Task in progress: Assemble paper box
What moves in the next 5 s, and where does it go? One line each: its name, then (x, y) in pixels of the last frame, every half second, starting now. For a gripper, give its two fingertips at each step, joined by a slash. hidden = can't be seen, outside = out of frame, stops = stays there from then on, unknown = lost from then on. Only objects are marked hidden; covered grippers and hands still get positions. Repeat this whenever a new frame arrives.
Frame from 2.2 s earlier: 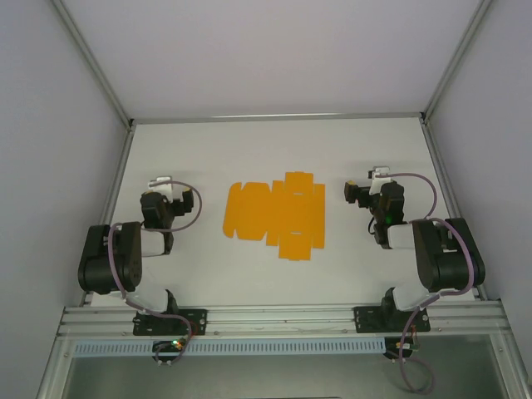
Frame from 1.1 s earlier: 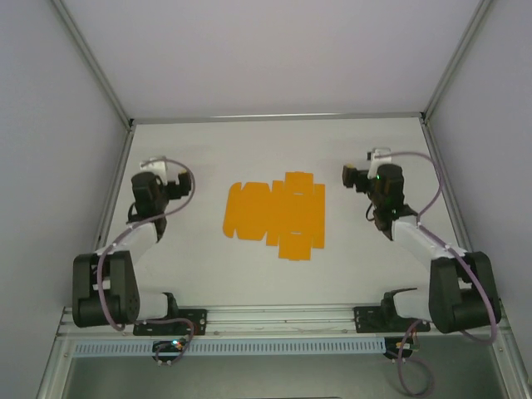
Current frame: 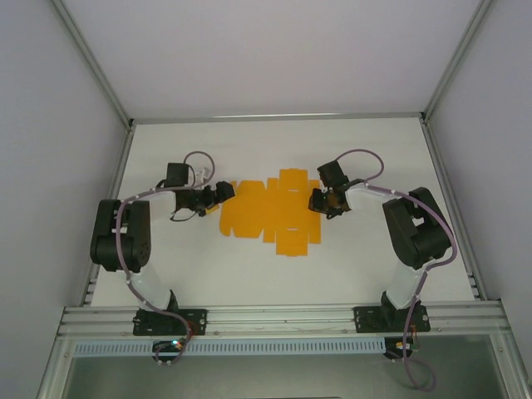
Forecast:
orange paper box blank: (273, 210) (271, 209) (270, 209) (273, 208) (275, 200) (274, 194) (275, 189) (278, 175) (281, 172) (281, 180) (278, 198)
robot's left gripper: (221, 203)/(237, 193) (234, 204)/(248, 195) (217, 202)/(238, 197) (221, 205)/(242, 201) (230, 194)/(245, 188) (247, 183)/(250, 183) (245, 180)/(245, 180) (243, 174)/(243, 174) (238, 175)/(239, 175) (254, 182)/(254, 182) (227, 227)/(251, 224)
robot's right gripper: (311, 204)/(317, 206) (309, 203)/(314, 204) (308, 202)/(314, 203) (308, 202)/(314, 203) (315, 197)/(320, 198) (308, 201)/(313, 202) (322, 196)/(334, 200) (320, 187)/(323, 187) (326, 182)/(326, 182) (313, 185)/(314, 185) (304, 188)/(304, 187)

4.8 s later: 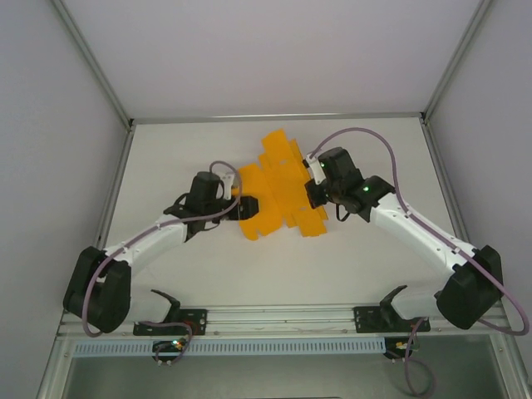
orange paper box blank: (281, 189) (274, 213) (274, 219) (275, 220) (276, 222) (273, 221) (264, 221) (268, 221) (269, 221) (269, 220) (278, 205)
robot's left gripper: (245, 202)/(259, 202) (220, 218)/(245, 215) (207, 191)/(227, 181) (241, 182)/(255, 175) (252, 185)/(263, 178) (263, 178)/(269, 169) (237, 187)/(256, 182) (209, 187)/(226, 187) (234, 181)/(235, 181) (236, 187)/(236, 188) (209, 174)/(231, 183)
robot's right gripper: (308, 184)/(308, 184) (291, 186)/(291, 186) (279, 190)/(279, 190) (277, 185)/(277, 185) (279, 184)/(279, 184) (283, 185)/(284, 185) (274, 189)/(274, 189) (281, 185)/(281, 185) (284, 181)/(284, 181) (292, 184)/(293, 180) (298, 170)/(298, 170)

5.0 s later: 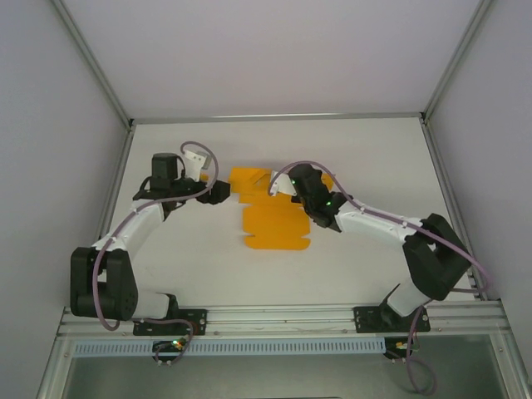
orange paper box blank: (278, 205) (278, 205) (278, 208) (278, 212) (278, 216) (280, 216) (284, 217) (283, 218) (281, 219) (279, 221) (274, 220)
robot's left gripper: (209, 175)/(231, 183) (222, 196)/(236, 197) (259, 202)/(260, 201) (244, 194)/(253, 192) (245, 196)/(255, 198) (253, 199)/(259, 201) (258, 200)/(264, 203) (250, 197)/(255, 199) (258, 198)/(259, 199) (258, 206)/(262, 208) (247, 199)/(252, 200)
robot's right gripper: (298, 170)/(298, 170) (292, 171)/(292, 171) (294, 176)/(294, 175) (300, 178)/(300, 178) (299, 181)/(299, 181) (302, 182)/(302, 182) (306, 182)/(306, 182) (300, 179)/(300, 178) (305, 183)/(305, 182) (303, 188)/(304, 188) (299, 186)/(299, 186)

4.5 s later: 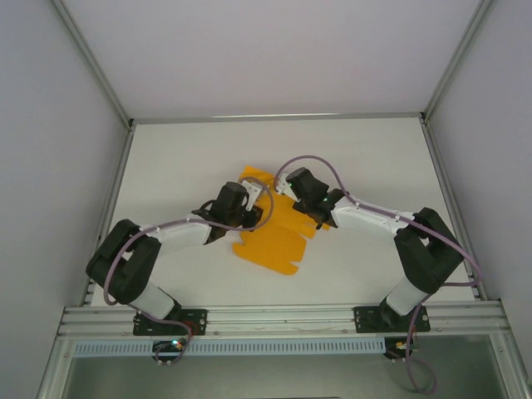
orange paper box blank: (279, 221) (274, 220) (271, 219) (272, 218) (274, 218) (274, 222) (267, 226) (268, 226) (271, 224) stops
robot's left gripper: (258, 206)/(261, 208) (247, 199)/(252, 201) (242, 201)/(248, 203) (249, 202)/(251, 203) (254, 200)/(256, 200) (250, 206)/(257, 207) (205, 200)/(232, 197) (207, 217)/(230, 213) (240, 211)/(258, 214) (236, 214)/(253, 215) (200, 199)/(220, 195)
robot's right gripper: (303, 188)/(304, 188) (299, 186)/(299, 186) (296, 186)/(296, 186) (296, 185)/(296, 185) (295, 193)/(295, 193) (291, 196)/(291, 196) (290, 192)/(290, 192) (290, 192)/(290, 192) (289, 195)/(289, 195) (286, 197)/(286, 197) (288, 188)/(288, 187)

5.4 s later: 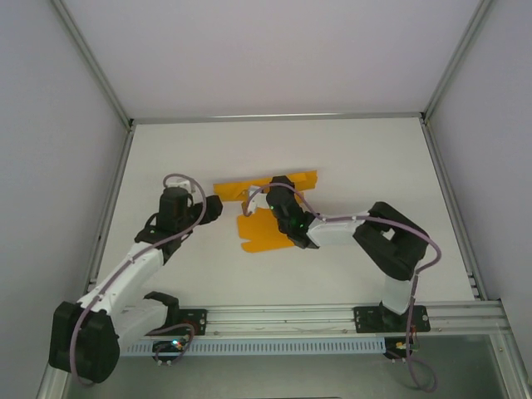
orange paper box blank: (269, 209) (273, 215) (274, 217) (275, 219) (276, 219) (269, 216) (271, 220) (269, 224) (271, 224) stops
robot's left gripper: (194, 202)/(215, 197) (199, 183)/(219, 180) (218, 181)/(234, 185) (232, 183)/(241, 189) (236, 192)/(236, 192) (231, 187)/(231, 187) (230, 196)/(231, 197) (206, 186)/(234, 195) (184, 192)/(209, 190) (227, 202)/(236, 203) (242, 210)/(251, 214)
robot's right gripper: (278, 175)/(278, 175) (280, 180)/(280, 180) (282, 184)/(282, 184) (283, 184)/(283, 183) (284, 184)/(284, 183) (295, 182)/(295, 182) (292, 188)/(292, 188) (290, 188)/(290, 188) (289, 187)/(289, 187) stops

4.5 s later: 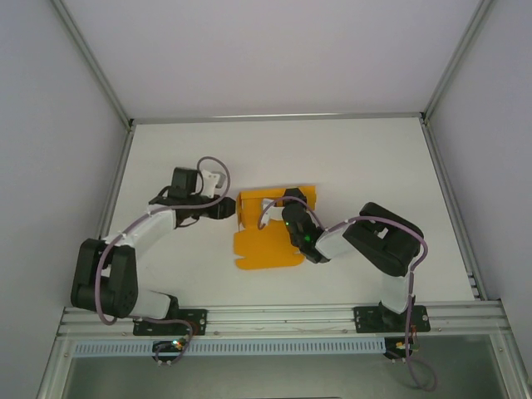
orange paper box blank: (274, 225) (275, 223) (276, 221) (277, 218) (279, 216) (280, 212) (279, 210) stops
robot's left gripper: (227, 201)/(236, 203) (241, 210)/(251, 214) (246, 206)/(254, 210) (243, 199)/(256, 208) (248, 193)/(261, 204) (257, 191)/(265, 197) (257, 189)/(265, 195) (255, 189)/(265, 195) (257, 187)/(268, 194) (260, 184)/(268, 190) (263, 183)/(270, 187)
robot's right gripper: (291, 187)/(291, 186) (292, 185)/(292, 184) (298, 185)/(298, 185) (298, 190)/(298, 189) (300, 187)/(300, 187) (302, 184)/(302, 184) (303, 184)/(303, 184) (301, 184)/(301, 184) (301, 183)/(301, 183) (302, 184)/(302, 184) (305, 188)/(305, 188)

